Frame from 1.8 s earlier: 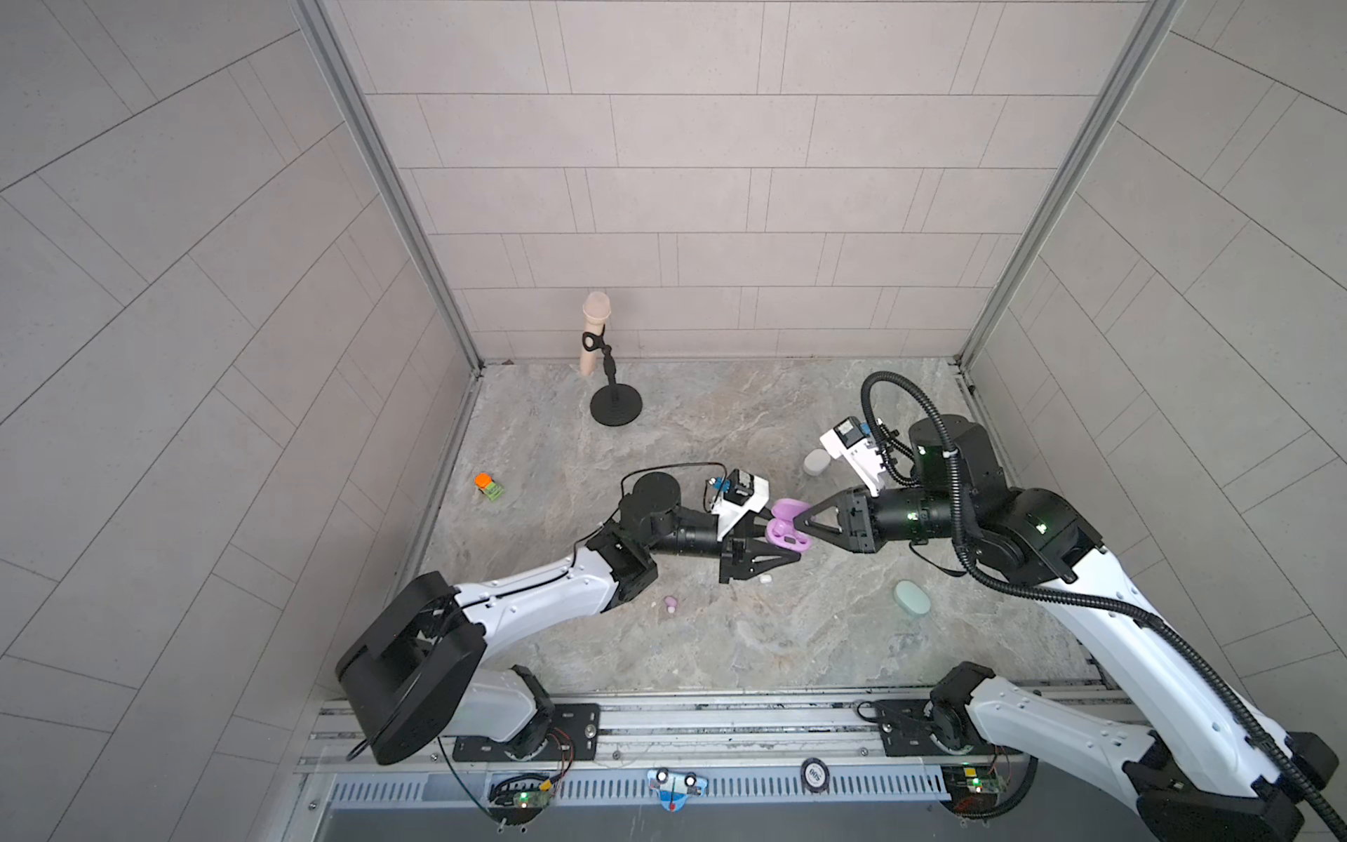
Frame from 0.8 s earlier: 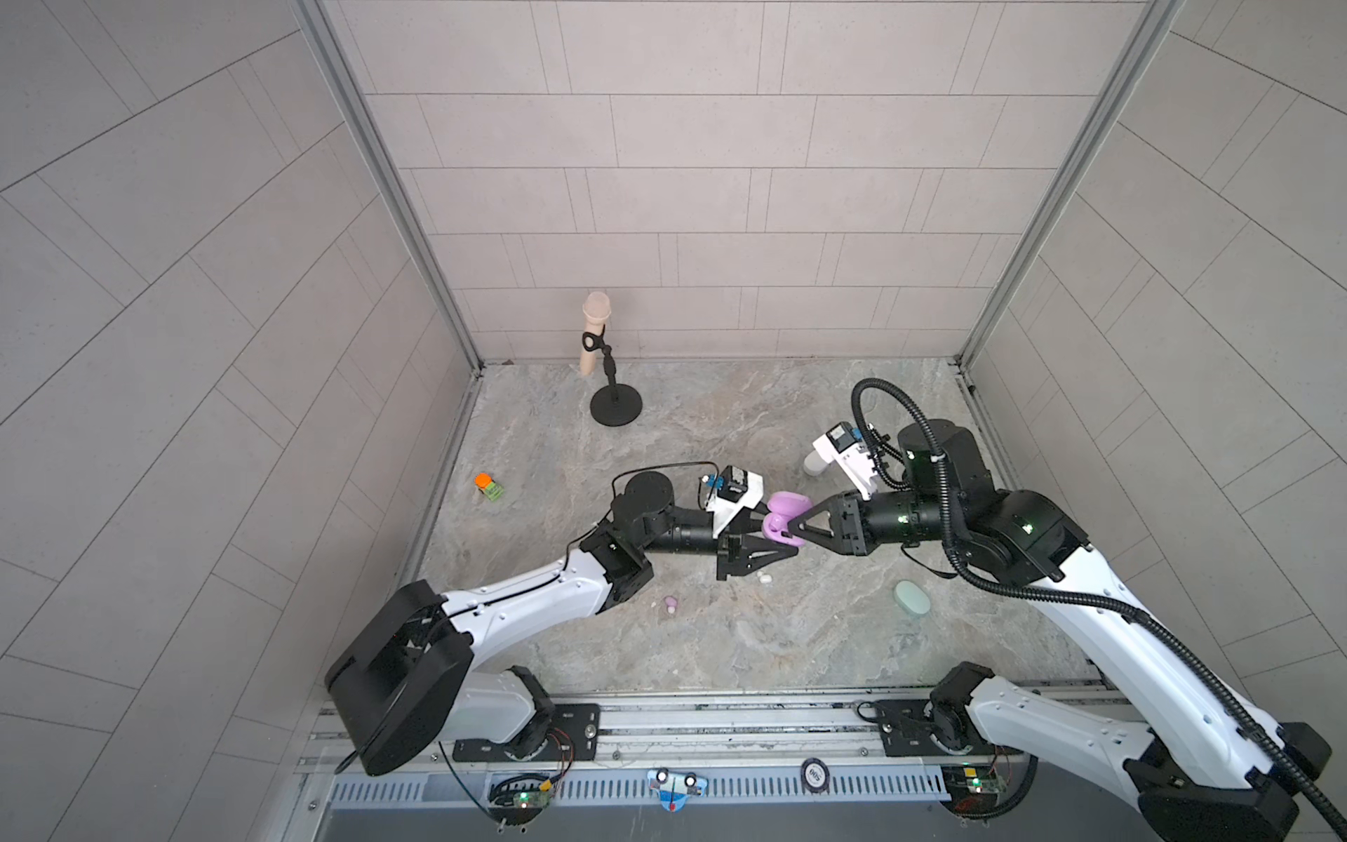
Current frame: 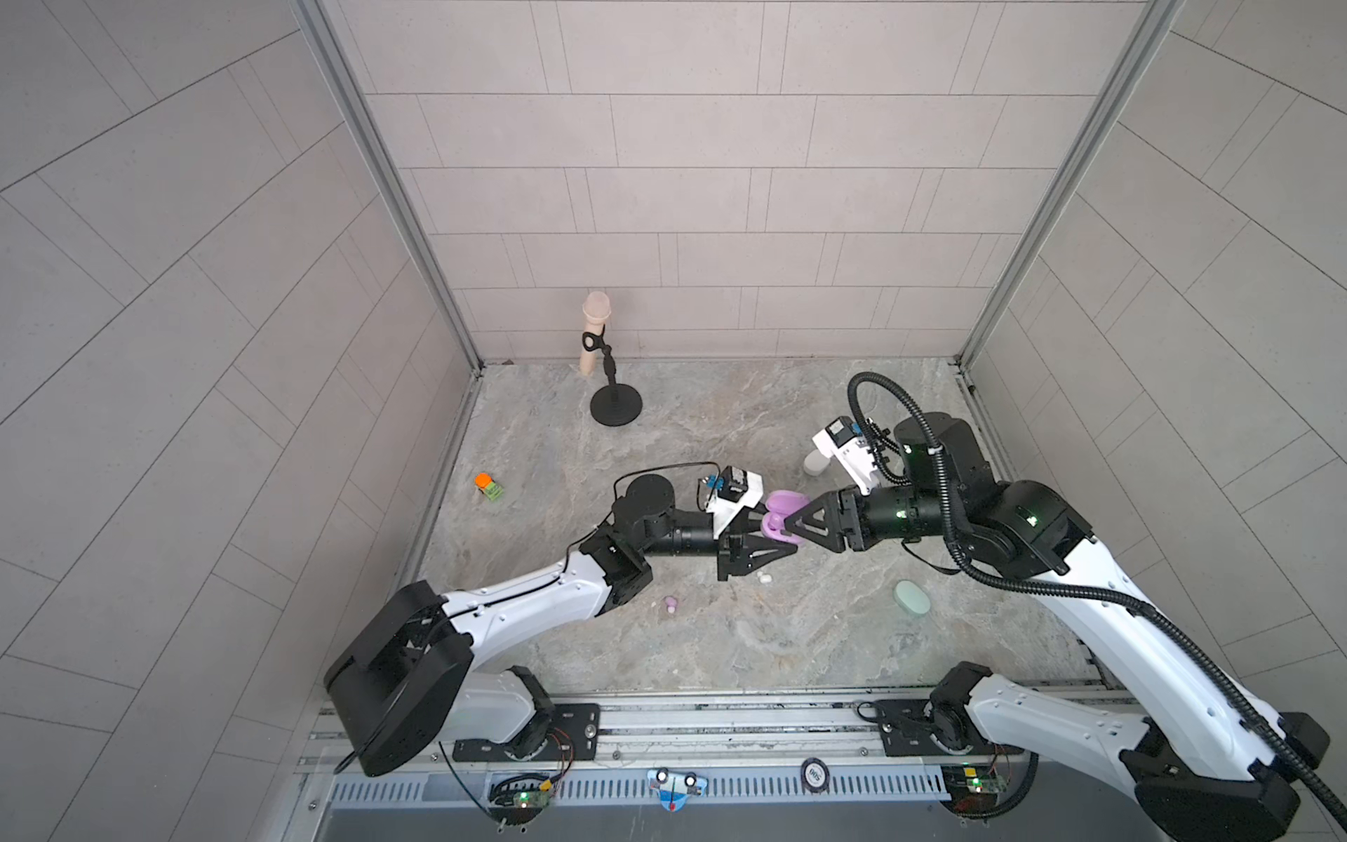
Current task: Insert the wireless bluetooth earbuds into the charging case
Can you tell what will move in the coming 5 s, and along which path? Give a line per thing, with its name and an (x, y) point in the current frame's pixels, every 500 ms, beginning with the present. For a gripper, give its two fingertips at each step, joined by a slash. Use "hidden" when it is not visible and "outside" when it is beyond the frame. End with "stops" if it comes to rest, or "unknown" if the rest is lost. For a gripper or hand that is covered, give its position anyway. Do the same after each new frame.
purple charging case: (783, 516) (739, 501) (669, 458) (636, 419) stops
purple earbud: (779, 524) (732, 512) (665, 469) (629, 432) stops
left gripper: (800, 549)/(794, 526) (758, 528)/(749, 507) (692, 477)/(679, 460) (659, 438)/(644, 424) stops
right gripper: (783, 520)/(785, 526) (781, 539)/(783, 545) (738, 602)/(745, 607) (680, 612)/(692, 618) (655, 608)/(676, 616) (660, 605)/(676, 611) (661, 603)/(673, 609) (661, 603)/(670, 608) (664, 599)/(670, 603) (679, 585)/(685, 589) (693, 571)/(700, 575)

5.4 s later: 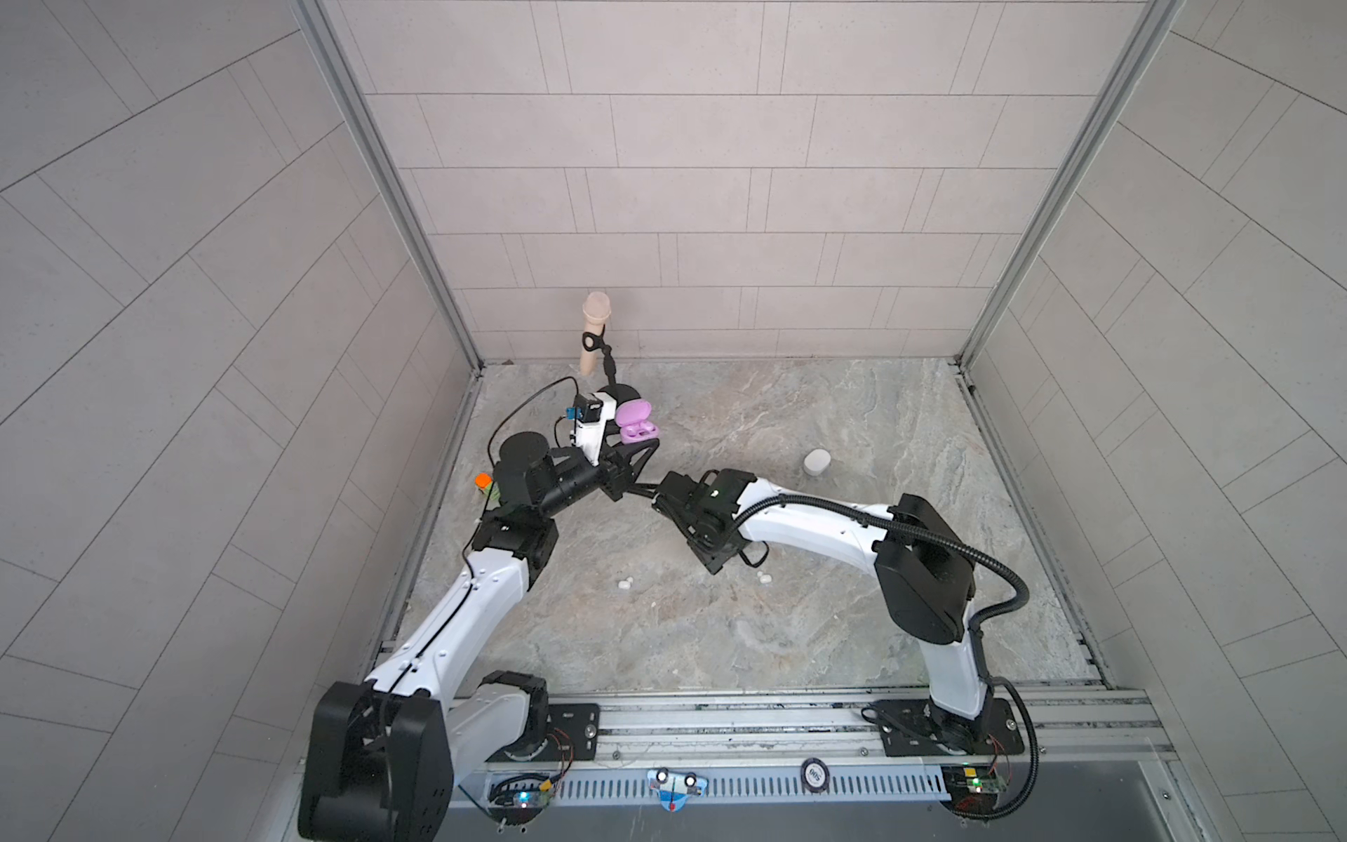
purple charging case: (636, 421) (627, 435) (621, 447) (623, 451) stops
purple earbud: (629, 432) (621, 446) (615, 458) (617, 462) stops
left gripper: (661, 440)/(646, 425) (653, 453)/(638, 438) (647, 464)/(632, 449) (649, 469)/(634, 453) stops

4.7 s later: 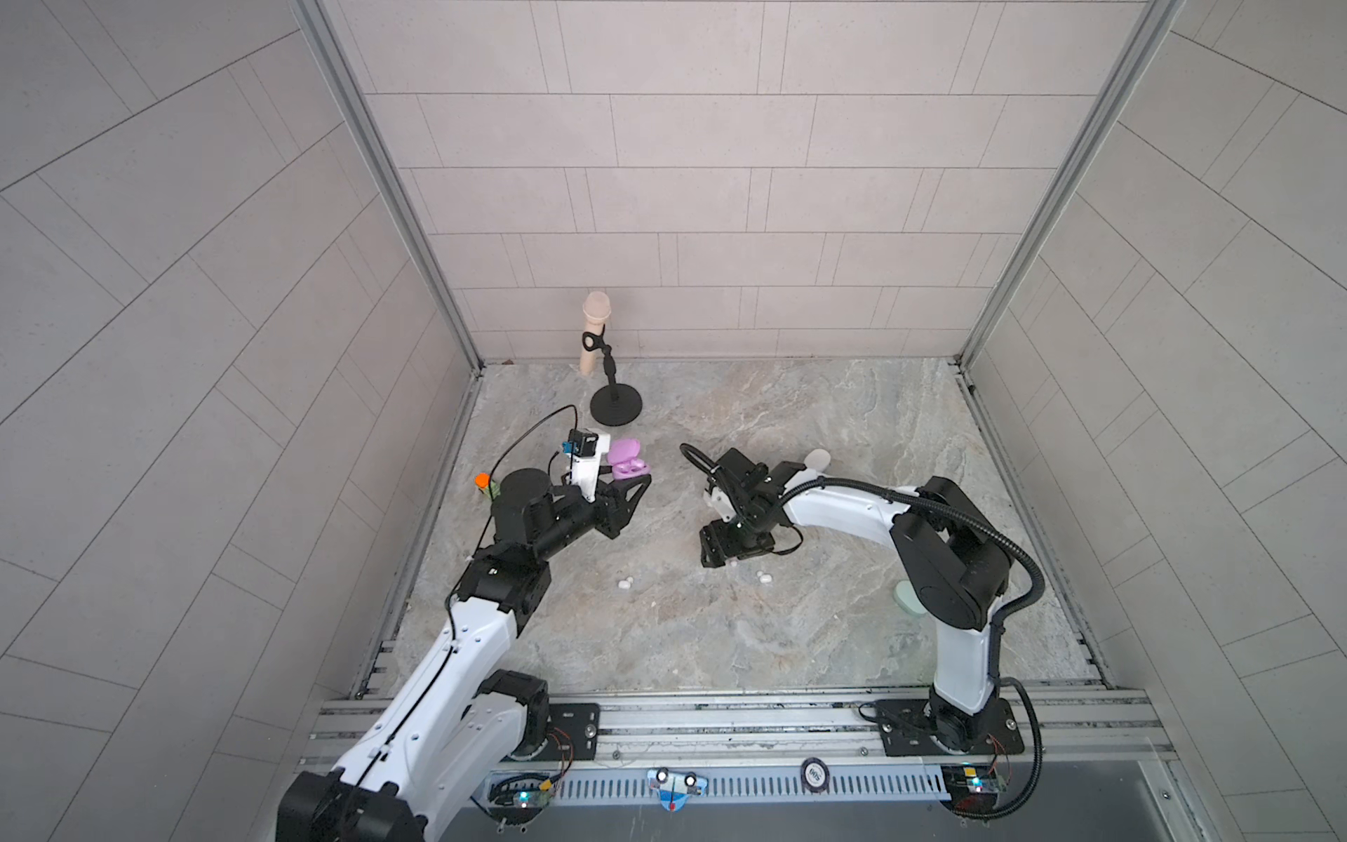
purple charging case: (627, 457) (627, 457) (627, 457) (627, 457) (627, 457) (627, 457) (649, 464) (684, 476) (720, 488) (741, 485) (762, 481)
purple earbud: (621, 467) (621, 467) (621, 467) (621, 467) (621, 467) (621, 467) (642, 474) (678, 485) (714, 497) (735, 493) (756, 490)
left gripper: (652, 476)/(638, 461) (652, 476)/(638, 461) (652, 476)/(638, 461) (652, 476)/(638, 461) (652, 476)/(638, 461) (652, 476)/(638, 461) (673, 484)/(659, 468) (707, 496)/(693, 480) (741, 509)/(728, 493) (761, 506)/(749, 488) (781, 502)/(770, 484)
right gripper: (701, 560)/(711, 564) (702, 558)/(713, 565) (702, 557)/(714, 566) (703, 556)/(715, 566) (704, 559)/(714, 567) (705, 561)/(712, 568) (720, 546)/(725, 552) (744, 519)/(749, 526) (768, 493)/(772, 499) (766, 484)/(770, 490) (763, 475)/(767, 481)

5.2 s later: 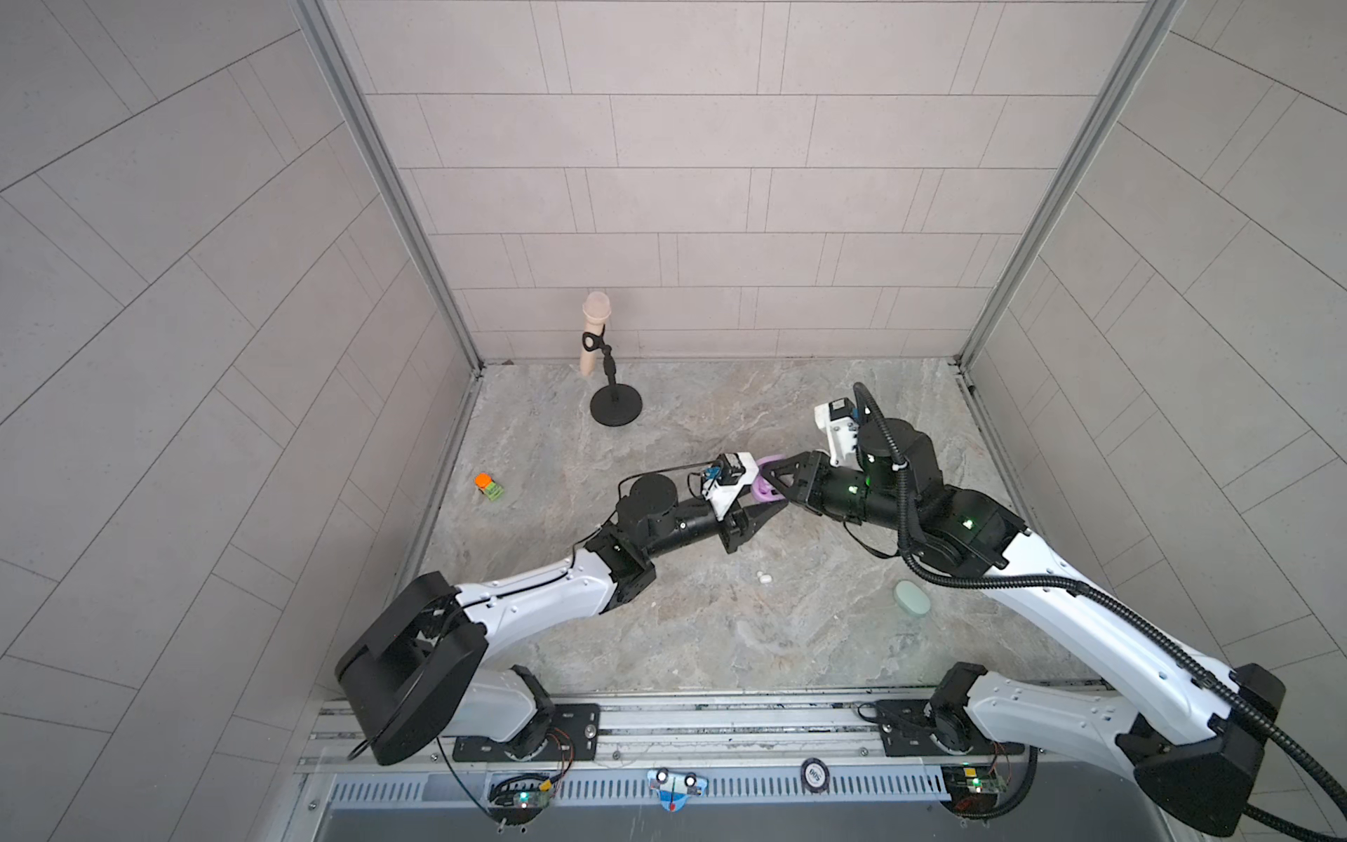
left gripper: (789, 501)/(779, 482) (789, 499)/(779, 480) (790, 497)/(779, 478) (791, 498)/(780, 479) (790, 497)/(779, 478) (791, 509)/(780, 490) (787, 517)/(777, 498) (784, 520)/(774, 501) (784, 525)/(770, 500) stops
right gripper: (762, 472)/(766, 478) (761, 474)/(765, 480) (760, 476)/(764, 482) (764, 478)/(767, 484) (773, 473)/(775, 480) (776, 455)/(779, 464) (767, 475)/(772, 488) (765, 491)/(772, 507) (758, 496)/(766, 513) (752, 499)/(762, 516) (746, 502)/(758, 519)

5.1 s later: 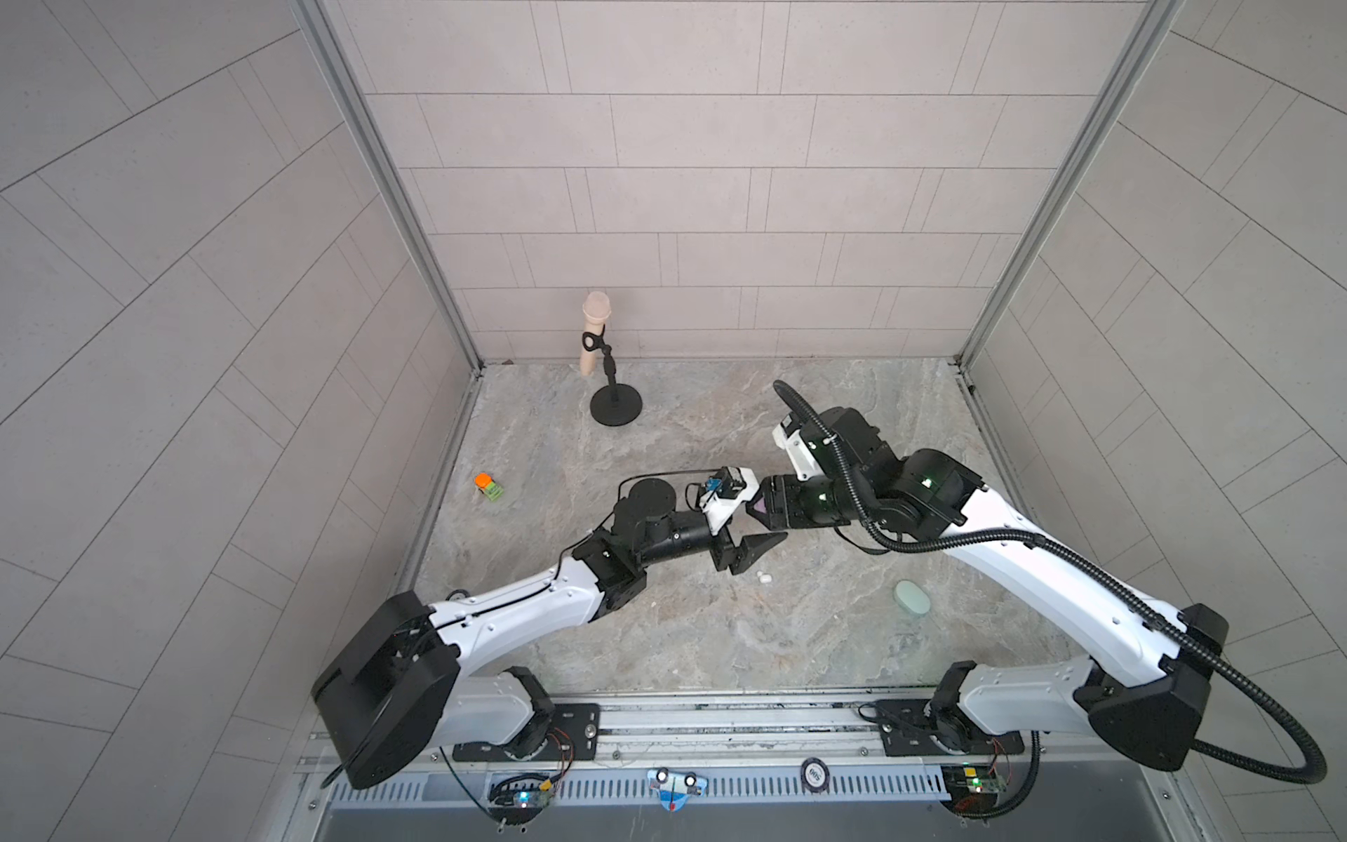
white charging case: hidden (817, 461) (817, 461) (817, 461) (817, 461) (816, 461) (815, 461) (789, 473) stops
left gripper: (789, 535)/(762, 490) (752, 546)/(715, 504) (733, 541)/(695, 504) (729, 539)/(692, 503) (728, 539)/(692, 503) (725, 535)/(688, 501) (722, 531)/(683, 499) stops
right gripper: (745, 503)/(758, 520) (816, 523)/(820, 541) (835, 537)/(838, 556) (836, 536)/(840, 558) (836, 533)/(840, 558) (814, 495)/(833, 515) (793, 458)/(826, 472) (756, 461)/(798, 463) (759, 468)/(803, 472) (754, 465)/(801, 481) (754, 466)/(799, 485)

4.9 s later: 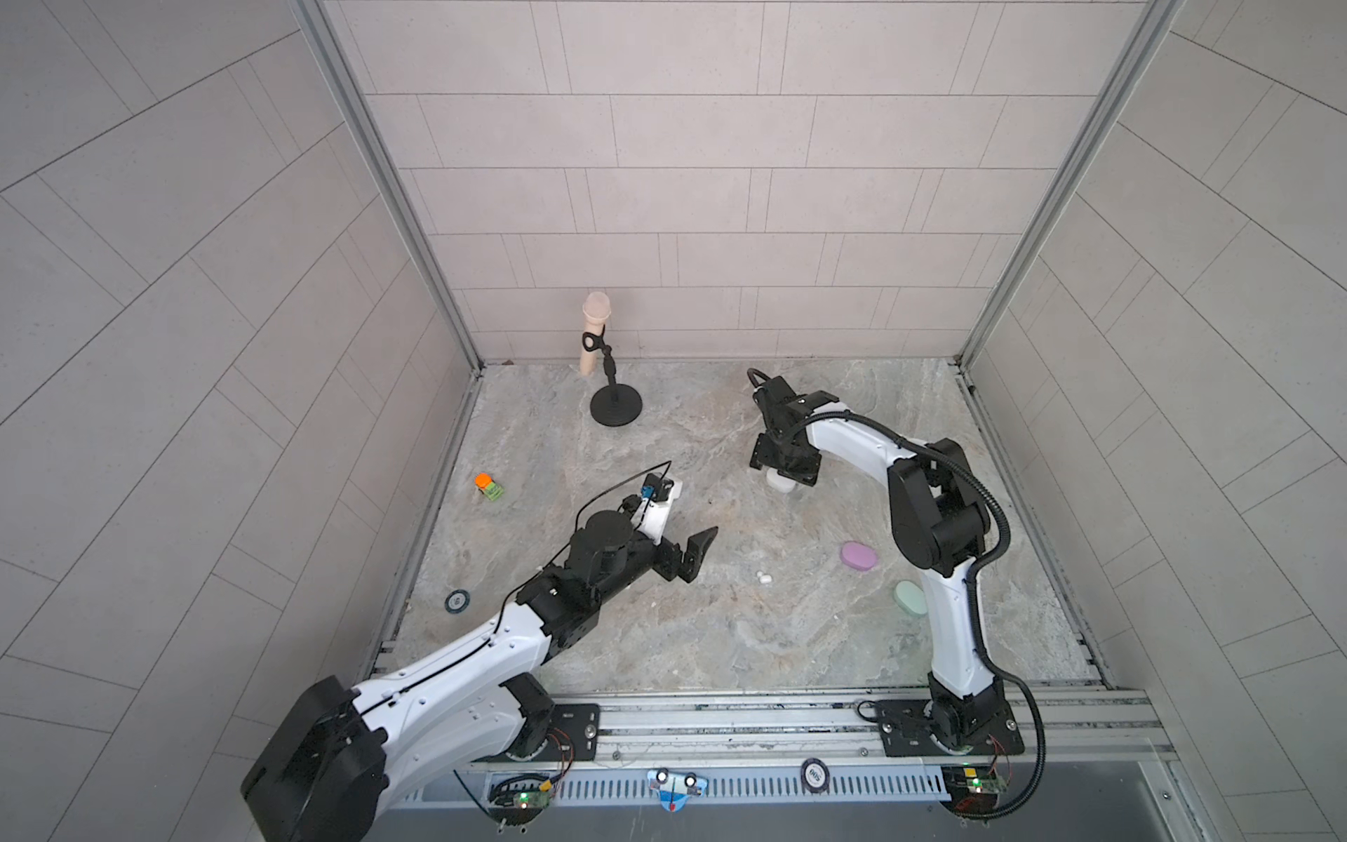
white charging case: (781, 478) (780, 478) (779, 478) (780, 481) (785, 488) (791, 502) (783, 517) (770, 517) stops
left gripper: (718, 526)/(678, 495) (718, 525)/(678, 494) (718, 524)/(678, 493) (720, 527)/(681, 496) (728, 541)/(693, 506) (751, 556)/(726, 512) (777, 552)/(758, 504) (786, 545)/(768, 500) (786, 536)/(771, 503) stops
right gripper: (754, 465)/(800, 484) (755, 469)/(797, 486) (756, 472)/(796, 488) (760, 475)/(797, 490) (767, 482)/(799, 494) (774, 498)/(799, 509) (766, 512)/(789, 526) (757, 510)/(780, 525) stops

